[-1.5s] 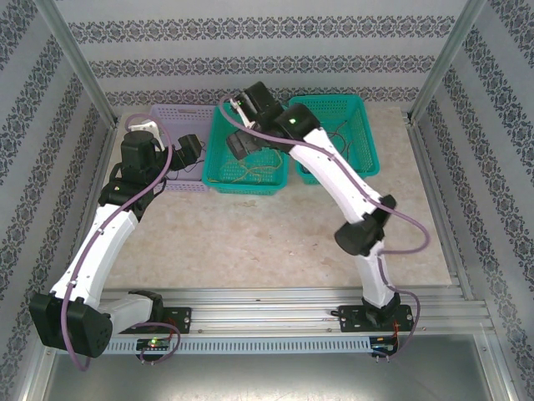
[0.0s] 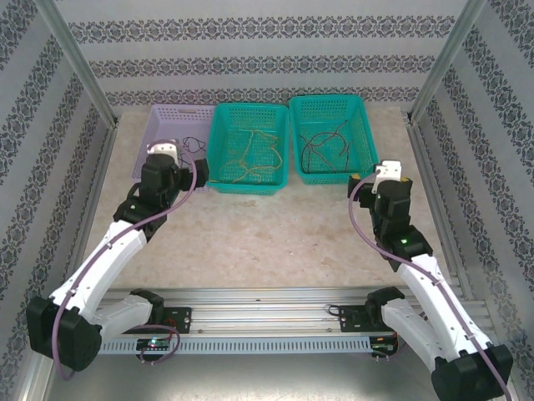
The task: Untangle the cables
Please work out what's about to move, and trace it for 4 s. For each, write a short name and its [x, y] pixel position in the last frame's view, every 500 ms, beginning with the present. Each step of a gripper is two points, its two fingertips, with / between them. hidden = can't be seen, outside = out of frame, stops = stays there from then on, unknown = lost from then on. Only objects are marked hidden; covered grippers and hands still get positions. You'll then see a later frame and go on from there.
robot's left gripper: [167, 164]/[200, 161] [163, 181]/[196, 180] [159, 190]/[192, 189] [156, 198]/[188, 199] [152, 197]/[182, 197] [158, 191]/[188, 192] [155, 191]/[184, 190] stops
robot's right gripper: [359, 175]/[394, 178] [361, 184]/[392, 189] [358, 185]/[387, 190] [356, 183]/[384, 187] [354, 183]/[383, 187] stops

